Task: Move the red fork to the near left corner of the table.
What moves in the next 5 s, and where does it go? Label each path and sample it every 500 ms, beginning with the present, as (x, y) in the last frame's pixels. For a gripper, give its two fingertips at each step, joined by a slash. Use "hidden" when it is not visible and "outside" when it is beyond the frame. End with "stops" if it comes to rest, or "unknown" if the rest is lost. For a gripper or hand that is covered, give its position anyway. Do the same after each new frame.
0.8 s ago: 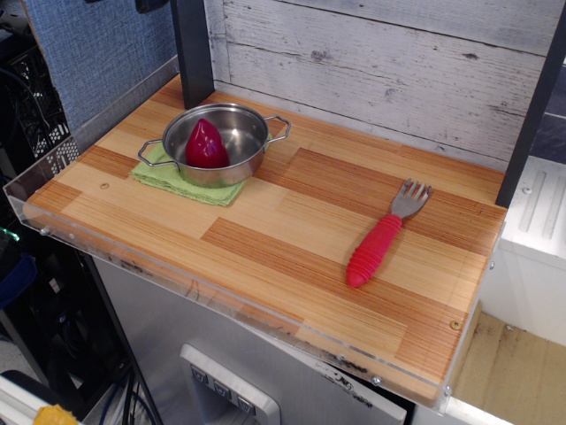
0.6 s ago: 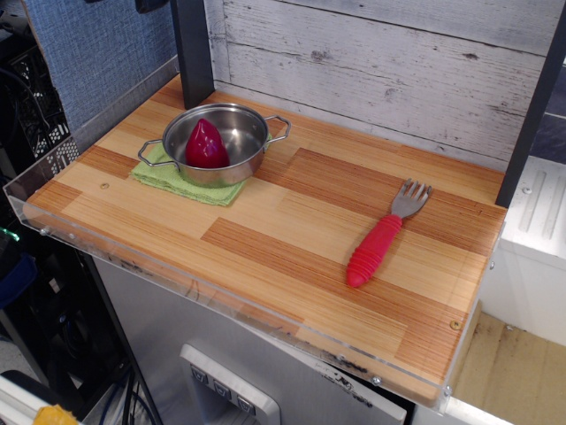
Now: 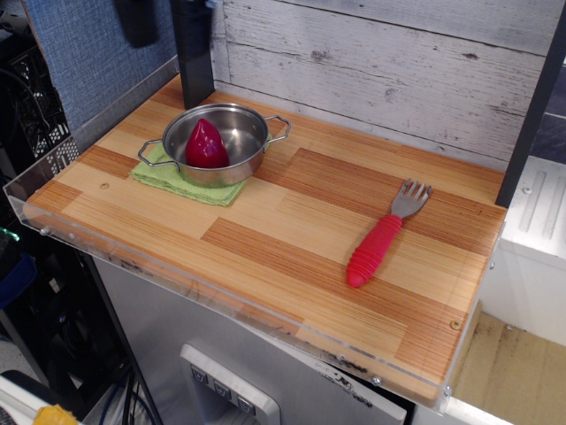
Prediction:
red-handled fork: (387, 233) (387, 233) (387, 233) (387, 233) (387, 233) (387, 233) (390, 233) (389, 225) (375, 183) (269, 128) (125, 94)
black robot gripper: (140, 45)/(198, 57) (227, 95)/(295, 118) (308, 127)/(377, 156) (332, 170)/(395, 199) (343, 205)/(407, 232) (348, 243)/(408, 270) (357, 249)/(398, 269) (360, 238)/(391, 254) (348, 190)/(382, 206) (238, 138)/(274, 153) (92, 107)/(126, 120)

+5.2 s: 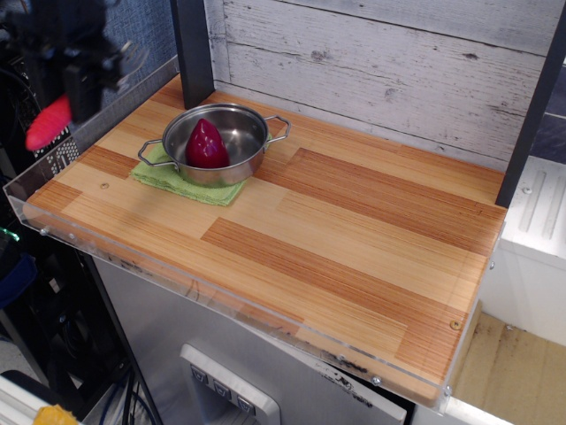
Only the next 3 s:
red-handled fork: (81, 97) (92, 122) (112, 144) (91, 155) (89, 159) (92, 161) (94, 164)
black robot gripper: (50, 110)/(81, 121) (62, 133)/(90, 144) (83, 156)/(109, 167) (62, 167)/(87, 177) (61, 172)/(85, 183) (63, 174)/(91, 186) (64, 175)/(105, 190)

